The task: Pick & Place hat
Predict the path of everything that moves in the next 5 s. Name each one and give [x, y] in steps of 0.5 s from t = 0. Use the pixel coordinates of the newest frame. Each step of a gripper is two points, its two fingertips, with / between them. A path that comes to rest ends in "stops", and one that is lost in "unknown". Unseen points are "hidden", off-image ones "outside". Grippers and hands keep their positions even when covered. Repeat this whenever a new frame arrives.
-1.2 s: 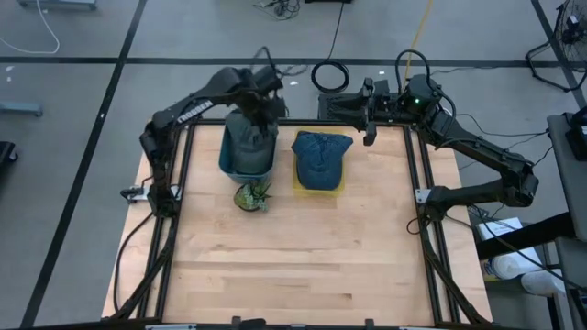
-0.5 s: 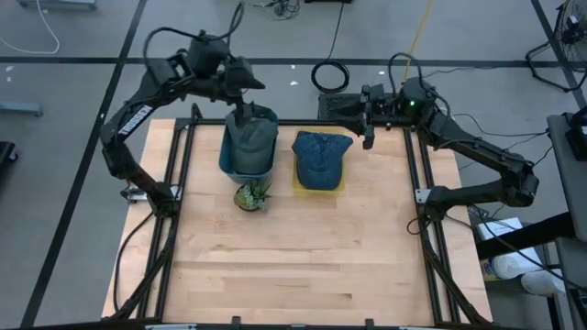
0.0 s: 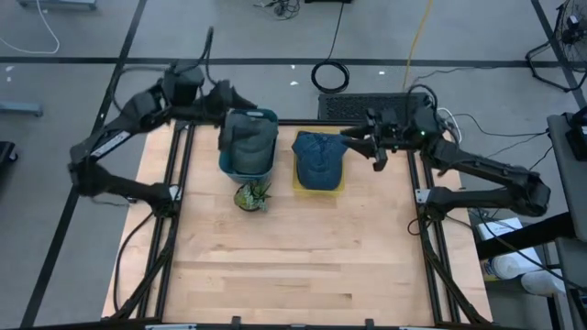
robot's left gripper: [258, 107]/[260, 132] [248, 140]/[246, 163] [240, 162]/[239, 184] [233, 166]/[232, 188] [235, 170]/[234, 193] [233, 171]/[231, 193] [233, 172]/[233, 195] [234, 176]/[235, 196] [231, 178]/[230, 200] [232, 180]/[231, 201] [236, 186]/[236, 204]
robot's right gripper: [342, 137]/[340, 130] [352, 151]/[350, 144] [357, 170]/[354, 163] [365, 178]/[362, 171] [363, 178]/[362, 170] [364, 182]/[363, 174] [366, 178]/[367, 170] [363, 179]/[364, 172] [366, 181]/[367, 174] [367, 186]/[368, 178] [365, 192]/[366, 184]

